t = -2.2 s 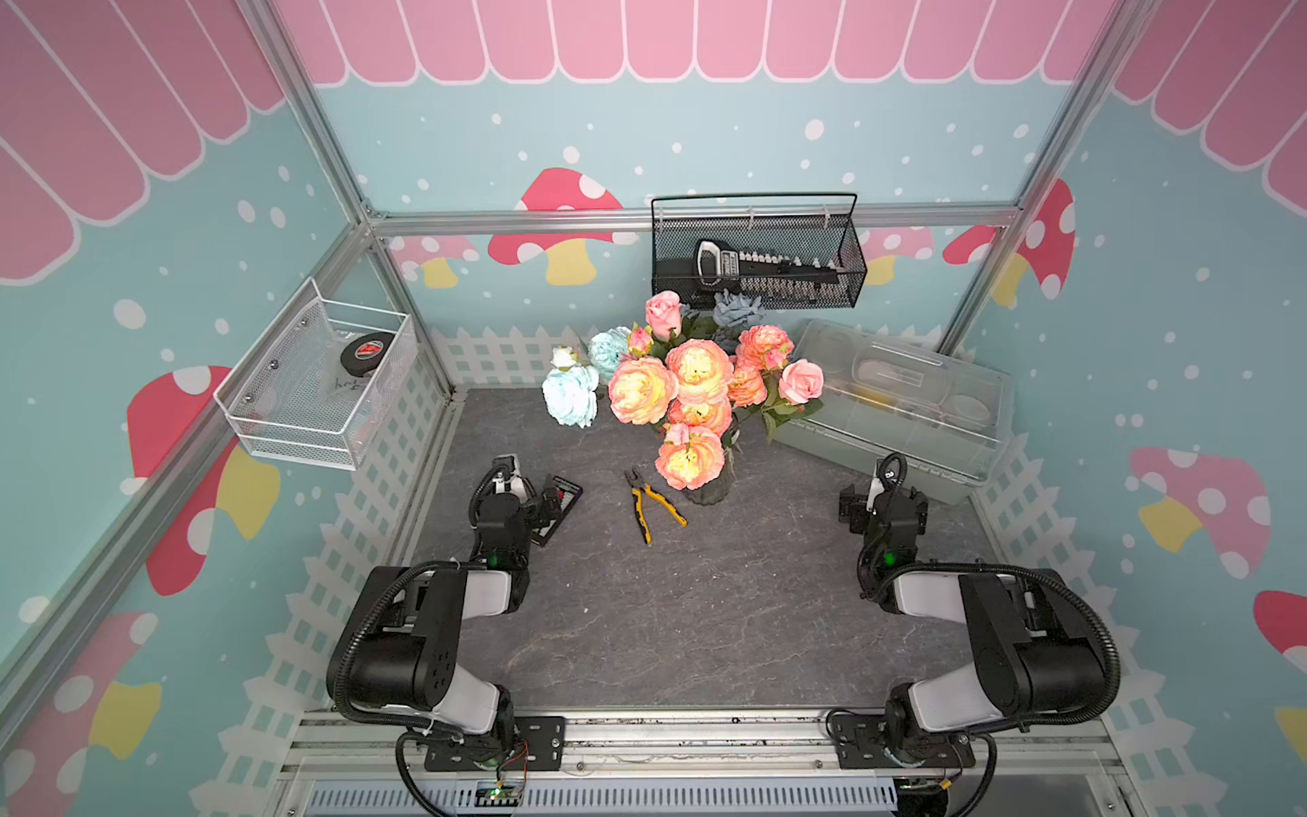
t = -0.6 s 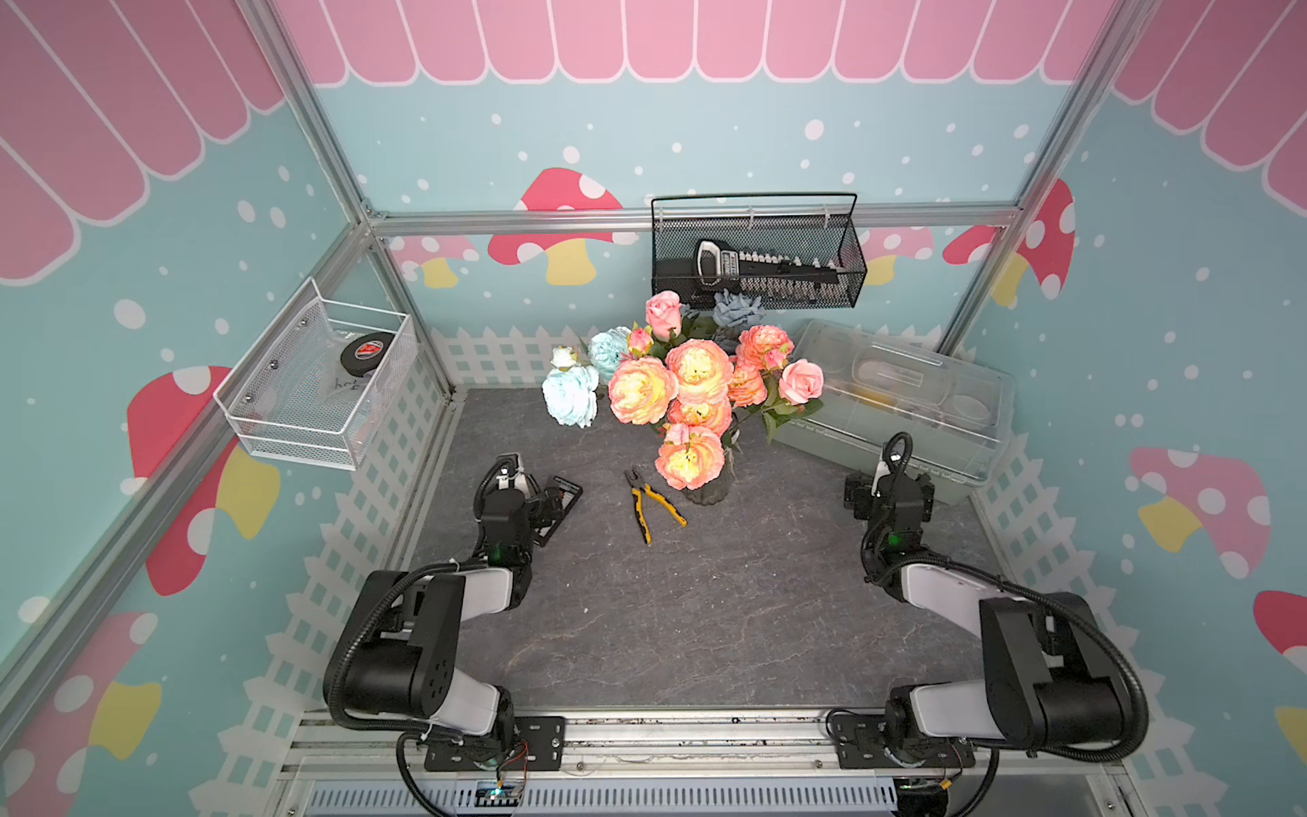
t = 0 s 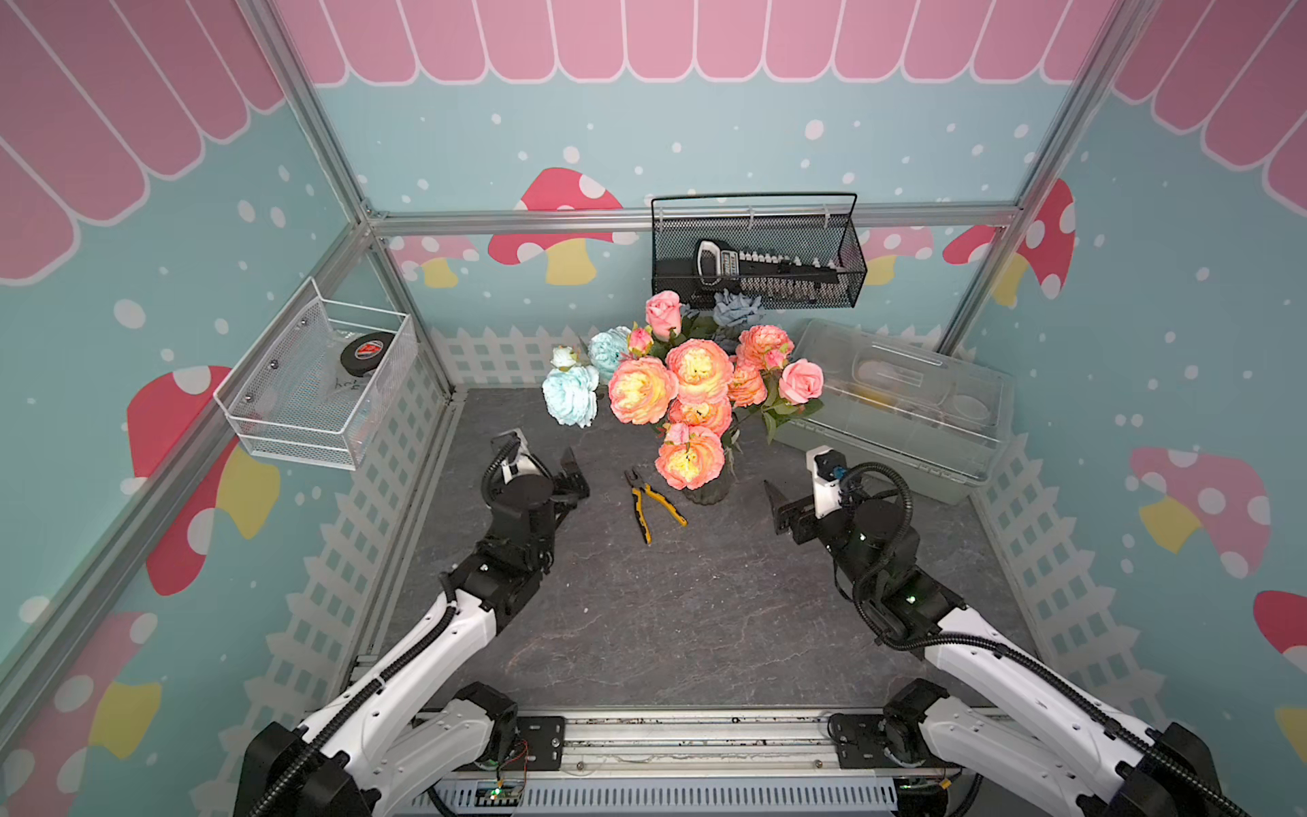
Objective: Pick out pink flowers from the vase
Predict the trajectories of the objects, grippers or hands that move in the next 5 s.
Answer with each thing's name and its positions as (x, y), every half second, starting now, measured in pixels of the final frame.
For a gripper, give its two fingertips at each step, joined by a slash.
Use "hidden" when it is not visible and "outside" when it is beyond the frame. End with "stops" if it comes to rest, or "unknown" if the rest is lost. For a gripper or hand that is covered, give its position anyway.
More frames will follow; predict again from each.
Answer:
peach-pink peony stem: (674, 423) (674, 423) (674, 423) (674, 423) (672, 419) (669, 414) (666, 408) (670, 398) (673, 386) (667, 367) (644, 324)
peach-pink peony stem: (700, 400) (700, 400) (700, 400) (700, 400) (701, 399) (702, 396) (703, 394) (708, 384) (709, 374) (693, 364) (682, 362)
robot's left gripper: (512, 468)/(568, 451) (598, 513)/(647, 527) (688, 476)/(731, 509) (701, 450)/(746, 476) (696, 429)/(727, 443) (707, 430)/(722, 436) (711, 425)/(716, 427) (714, 421)/(717, 422) (714, 410)/(717, 412) (705, 387)/(708, 389) (691, 348)/(694, 350)
robot's right gripper: (766, 482)/(816, 463) (731, 525)/(773, 494) (791, 516)/(845, 501) (793, 520)/(848, 507) (794, 519)/(850, 506) (794, 520)/(850, 507) (794, 520)/(850, 507) (793, 521)/(849, 508) (791, 524)/(846, 509) (786, 526)/(840, 510) (775, 527)/(826, 508)

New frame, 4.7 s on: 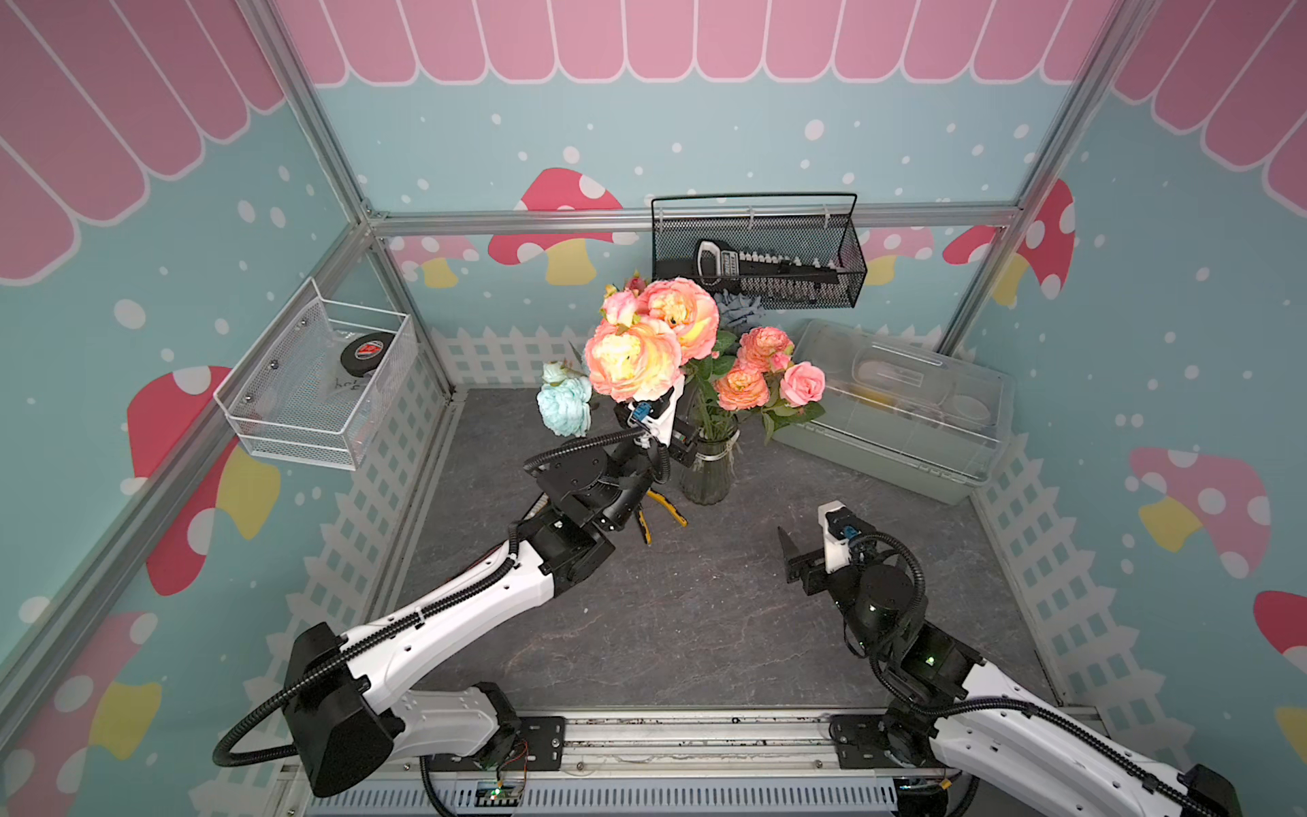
peach-pink peony stem: (658, 357) (635, 302) (620, 294) (667, 354) (683, 371) (689, 375) (820, 367) (852, 410) (806, 447) (774, 471) (768, 484)
robot's left gripper: (698, 372)/(701, 374) (688, 335)/(691, 337) (677, 370)/(680, 373) (710, 454)/(712, 456) (724, 465)/(726, 467) (727, 456)/(738, 470) (657, 411)/(709, 446) (642, 407)/(697, 436) (644, 408)/(698, 436) (650, 410)/(703, 439) (677, 443)/(727, 476)
robot's right gripper: (779, 529)/(832, 511) (770, 525)/(820, 503) (766, 518)/(805, 480) (728, 562)/(752, 501) (715, 544)/(726, 516) (734, 525)/(735, 524) (816, 503)/(817, 502) (864, 525)/(866, 525) (822, 536)/(824, 536) (789, 549)/(790, 549) (780, 534)/(814, 532)

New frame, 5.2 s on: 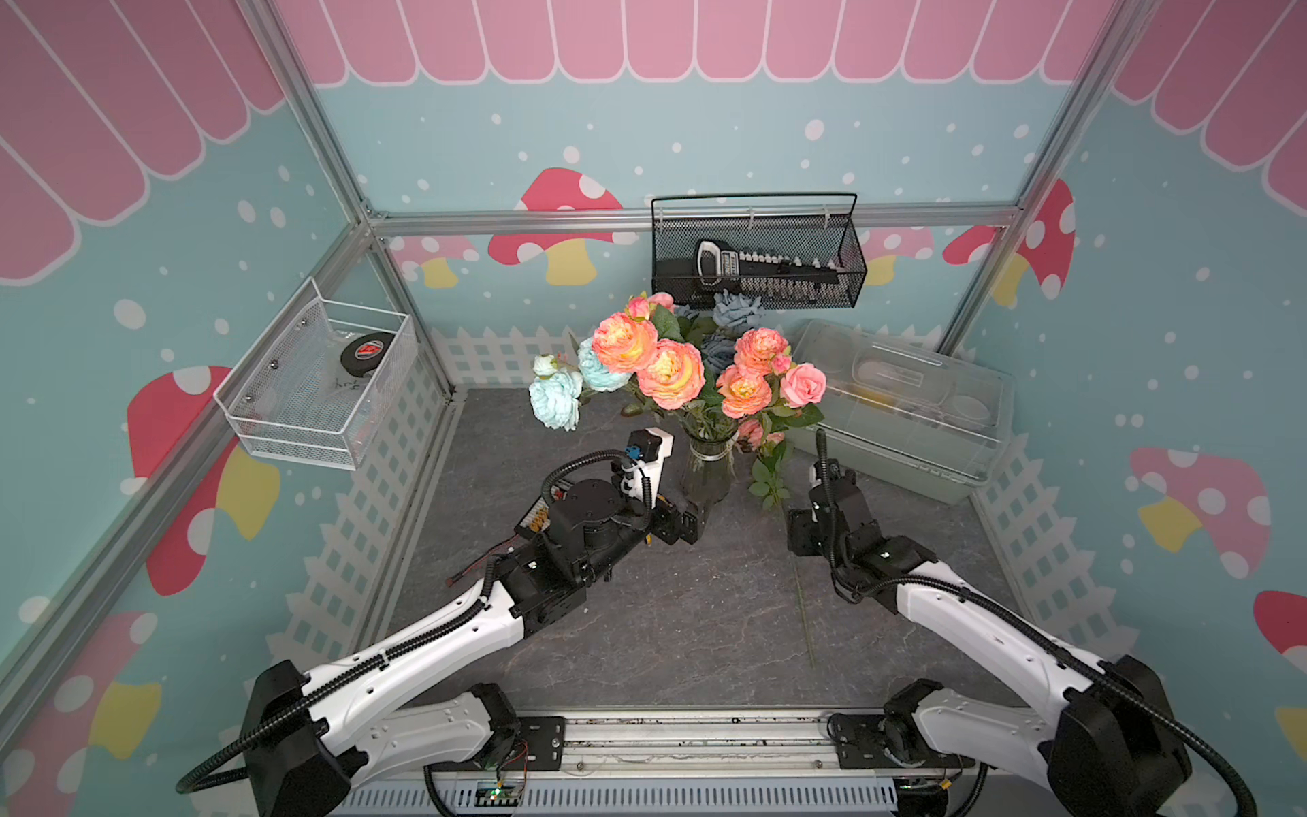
peach-pink peony stem: (666, 378) (666, 378) (666, 378) (662, 378) (652, 378) (664, 365) (637, 298) (555, 241) (653, 302) (690, 337) (695, 340)
robot's left gripper: (667, 454)/(718, 483) (665, 445)/(715, 465) (681, 429)/(722, 442) (686, 409)/(717, 416) (687, 403)/(698, 405) (704, 400)/(707, 401) (689, 347)/(691, 348) (654, 347)/(657, 349) (696, 408)/(698, 409) (724, 429)/(726, 430) (729, 425)/(731, 426)
robot's right gripper: (788, 517)/(824, 517) (809, 505)/(848, 506) (810, 506)/(849, 506) (814, 508)/(852, 508) (815, 508)/(853, 508) (814, 508)/(852, 508) (796, 505)/(834, 501) (769, 494)/(811, 471) (757, 516)/(774, 472) (722, 515)/(728, 486) (715, 509)/(716, 502)

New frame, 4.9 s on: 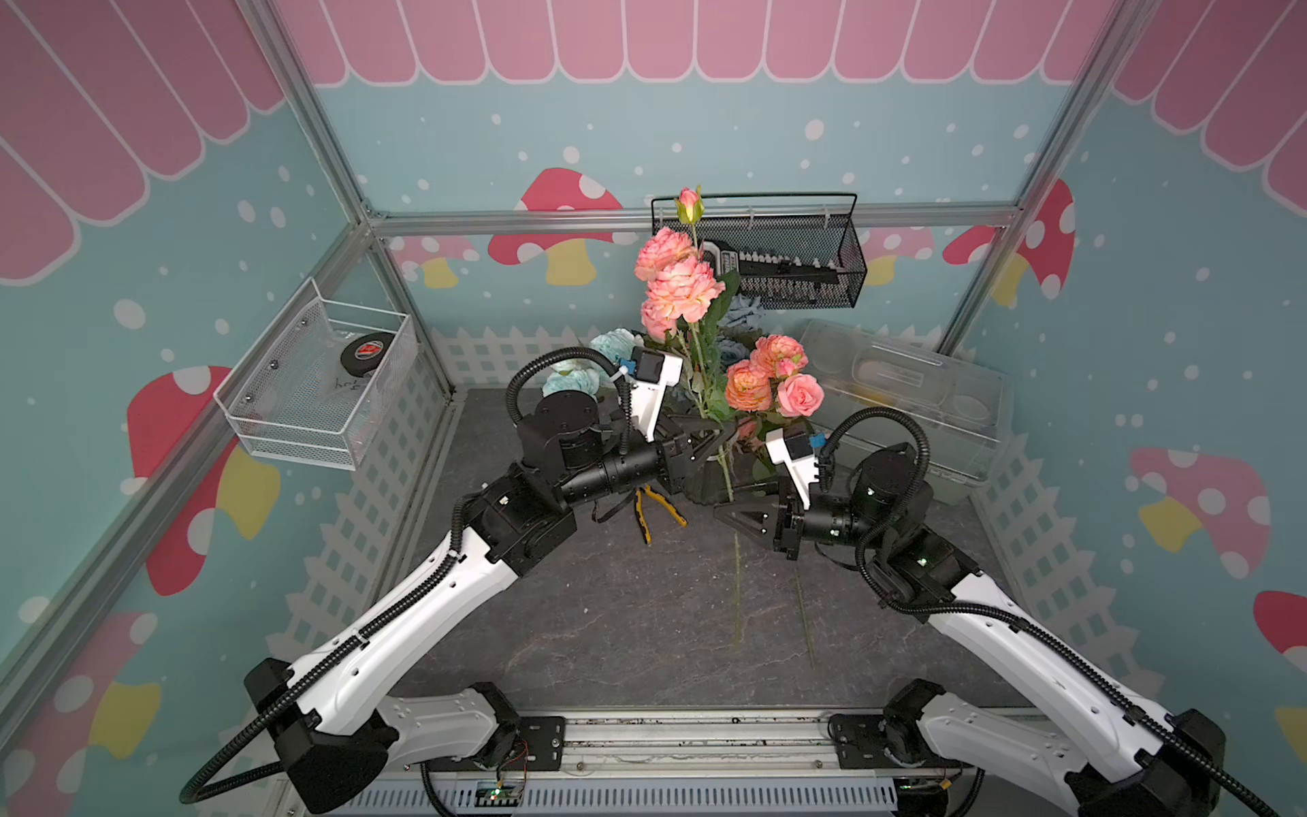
peach-pink peony stem: (696, 339) (690, 345) (788, 272) (836, 311) (826, 363) (798, 410) (767, 453) (762, 470) stops
robot's left gripper: (729, 426)/(731, 427) (721, 418)/(740, 430) (666, 408)/(712, 432) (656, 411)/(703, 432) (655, 411)/(702, 432) (665, 409)/(712, 431) (707, 432)/(756, 472) (729, 447)/(779, 489) (755, 450)/(786, 468) (730, 428)/(757, 439) (737, 427)/(762, 439)
robot's right gripper: (715, 510)/(717, 500) (715, 506)/(715, 504) (767, 467)/(768, 465) (830, 447)/(831, 447) (826, 474)/(828, 474) (791, 497)/(793, 497) (777, 504)/(794, 503) (802, 476)/(841, 478) (835, 475)/(878, 479) (841, 482)/(885, 487) (841, 483)/(885, 488)

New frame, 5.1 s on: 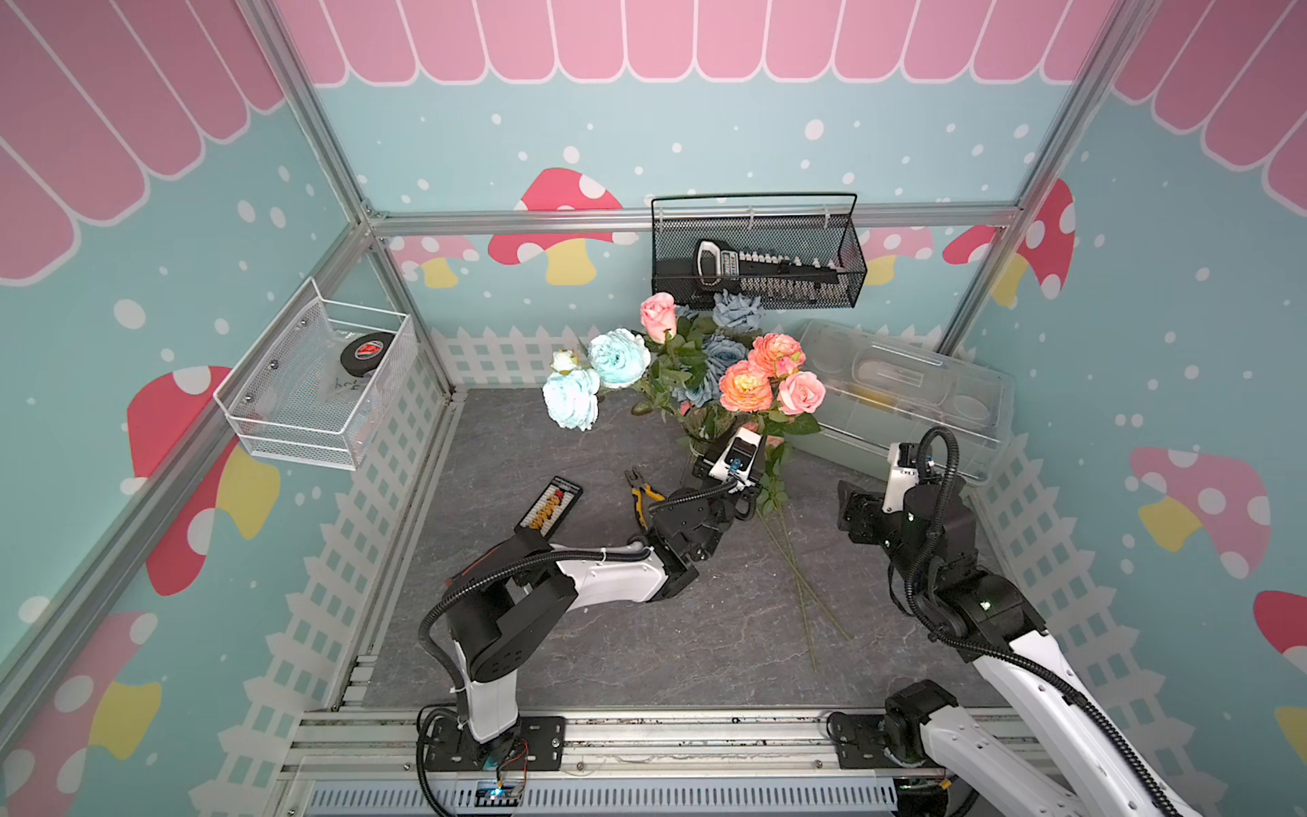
light pink rose: (774, 417) (779, 409) (775, 404) (767, 395) (759, 350) (678, 290) (670, 308) (699, 333) (725, 349) (729, 351) (765, 337)
coral peony stem: (752, 388) (747, 387) (738, 389) (723, 390) stops
robot's left gripper: (739, 421)/(764, 433) (745, 414)/(760, 421) (755, 414)/(764, 418) (753, 411)/(754, 412) (757, 365)/(759, 367) (712, 328)/(714, 330) (690, 362)/(691, 363) (727, 388)/(728, 389) (738, 396)/(739, 397) (740, 396)/(741, 397) (717, 387)/(748, 403)
robot's right gripper: (841, 483)/(885, 488) (842, 483)/(886, 488) (842, 483)/(887, 488) (845, 485)/(890, 489) (836, 487)/(879, 490) (809, 483)/(860, 477) (787, 485)/(813, 450) (757, 475)/(768, 450) (737, 471)/(741, 454) (732, 465)/(732, 463) (745, 457)/(746, 457)

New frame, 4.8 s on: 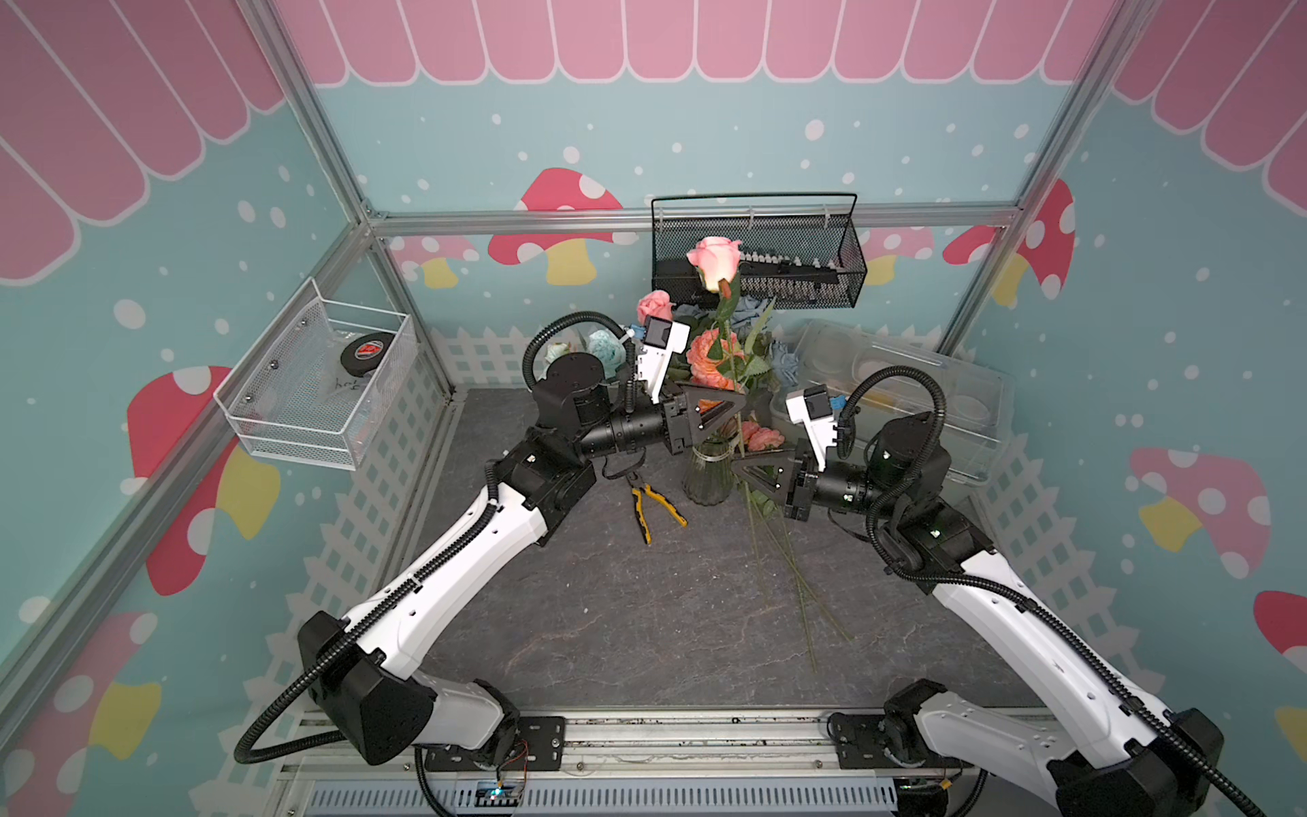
light pink rose: (731, 351) (803, 321) (825, 355) (790, 398) (768, 429) (760, 447) stops
robot's left gripper: (736, 397)/(743, 401) (691, 388)/(727, 406) (667, 403)/(720, 428) (658, 404)/(715, 430) (662, 406)/(720, 433) (664, 417)/(723, 444) (656, 428)/(715, 449) (686, 436)/(731, 453) (699, 418)/(733, 429) (699, 408)/(720, 414) (712, 408)/(714, 409)
robot's right gripper: (732, 464)/(732, 463) (800, 418)/(801, 417) (820, 446)/(821, 446) (794, 467)/(796, 467) (779, 489)/(781, 488) (777, 494)/(778, 494) (769, 487)/(796, 486) (802, 464)/(839, 466) (812, 462)/(850, 465) stops

